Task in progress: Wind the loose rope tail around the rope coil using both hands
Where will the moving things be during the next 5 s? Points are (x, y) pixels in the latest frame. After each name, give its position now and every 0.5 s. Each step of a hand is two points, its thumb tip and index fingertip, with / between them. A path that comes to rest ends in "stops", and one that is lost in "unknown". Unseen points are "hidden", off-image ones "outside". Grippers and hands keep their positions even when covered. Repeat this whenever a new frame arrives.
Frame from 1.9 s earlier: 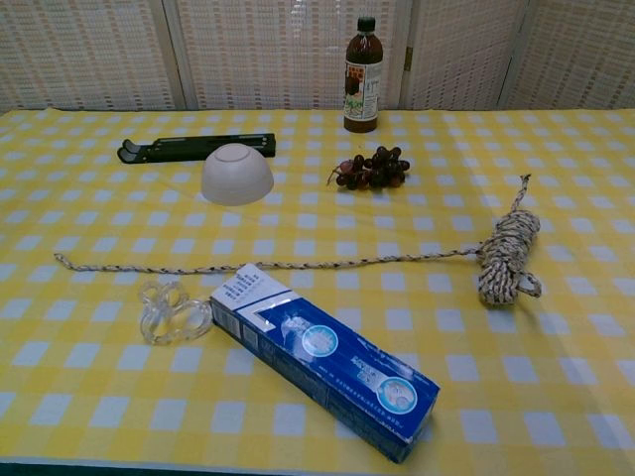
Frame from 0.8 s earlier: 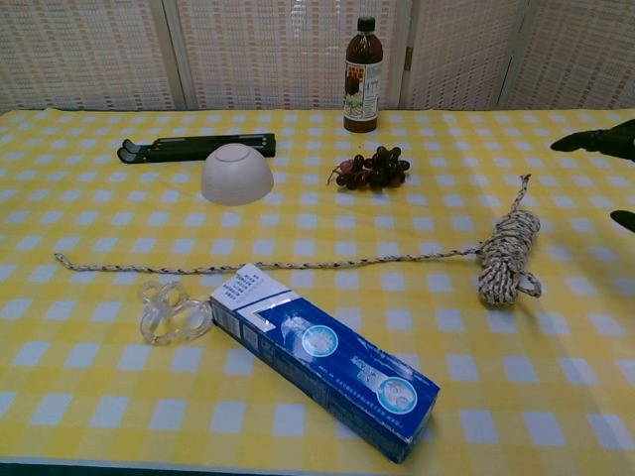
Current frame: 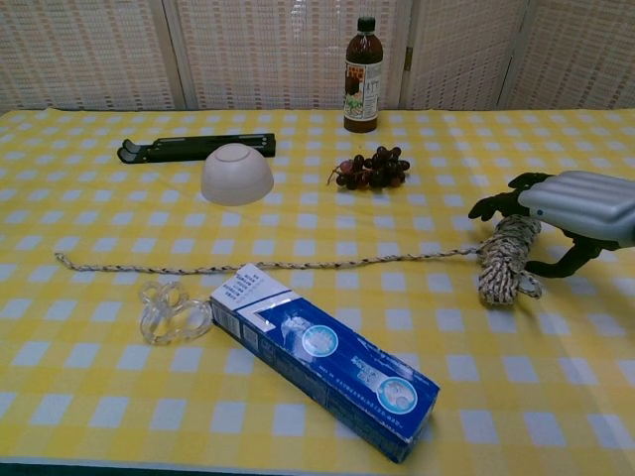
speckled rope coil with tail: (486, 256) (476, 254) (460, 226) (454, 206) (444, 192) (443, 197) (443, 200) (444, 202) (442, 198) (404, 178) (318, 189)
left robot hand: outside outside outside outside (72, 245)/(79, 227) (92, 267)/(96, 252) (92, 269)/(95, 262) (94, 271)/(97, 264) (94, 257)/(95, 249) (91, 179)/(91, 170) (146, 76)/(146, 64)
right robot hand: (527, 266)/(470, 215) (516, 258)/(493, 230) (503, 227)/(482, 198) (496, 207)/(477, 179) (485, 196)/(469, 166) (481, 201)/(466, 172) (481, 205)/(466, 176) (481, 206)/(467, 177) (480, 203)/(466, 173) (441, 191)/(427, 155) (351, 213)/(337, 171)

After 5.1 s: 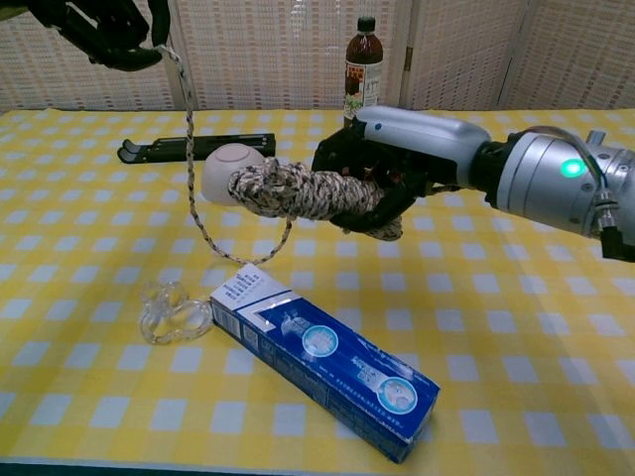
speckled rope coil with tail: (300, 193) (243, 193) (254, 140) (296, 88) (336, 65) (343, 75) (281, 133) (242, 177) (222, 181) (256, 120) (312, 55)
left robot hand: (160, 56)/(160, 44) (219, 27)/(218, 14) (194, 91)/(195, 79) (145, 149)/(146, 138) (98, 177)/(98, 169) (94, 174)/(94, 166) (140, 121)/(141, 112) (220, 43)/(220, 31) (238, 49)/(238, 37) (199, 92)/(199, 81) (134, 137)/(133, 127)
right robot hand: (331, 219)/(317, 177) (263, 224)/(263, 183) (258, 169)/(274, 136) (289, 104)/(315, 80) (326, 67)/(355, 40) (333, 86)/(362, 47) (294, 172)/(296, 117) (263, 216)/(265, 164) (224, 216)/(245, 180) (242, 139)/(273, 123) (299, 70)/(331, 65)

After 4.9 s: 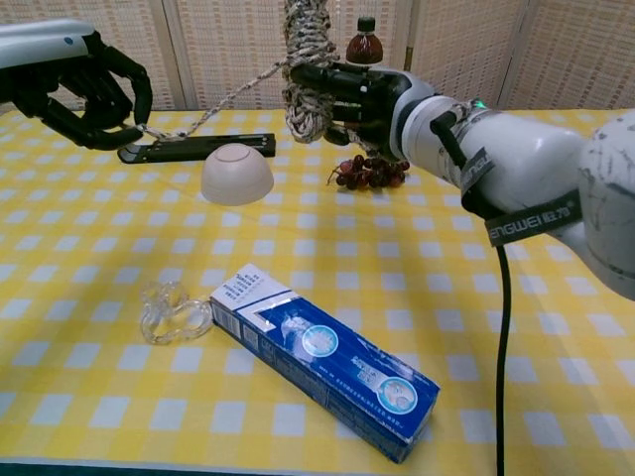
speckled rope coil with tail: (306, 57) (339, 50) (333, 60) (280, 104) (232, 162) (204, 177) (210, 157) (243, 105) (265, 63) (266, 60) (264, 70)
left robot hand: (141, 133)/(140, 123) (107, 154)/(106, 145) (112, 153)/(111, 144) (145, 105)/(146, 96) (187, 71)/(189, 63) (229, 64)/(231, 54) (236, 82)/(241, 71) (219, 98)/(224, 87) (196, 106)/(197, 96) (172, 101)/(172, 91) (166, 115)/(178, 92)
right robot hand: (292, 72)/(323, 67) (328, 60)/(360, 55) (323, 76)/(354, 54) (294, 142)/(303, 84) (251, 195)/(253, 139) (215, 208)/(226, 160) (205, 181)/(230, 147) (226, 126)/(258, 111) (248, 79)/(282, 72) (252, 77)/(286, 56) (260, 99)/(285, 56)

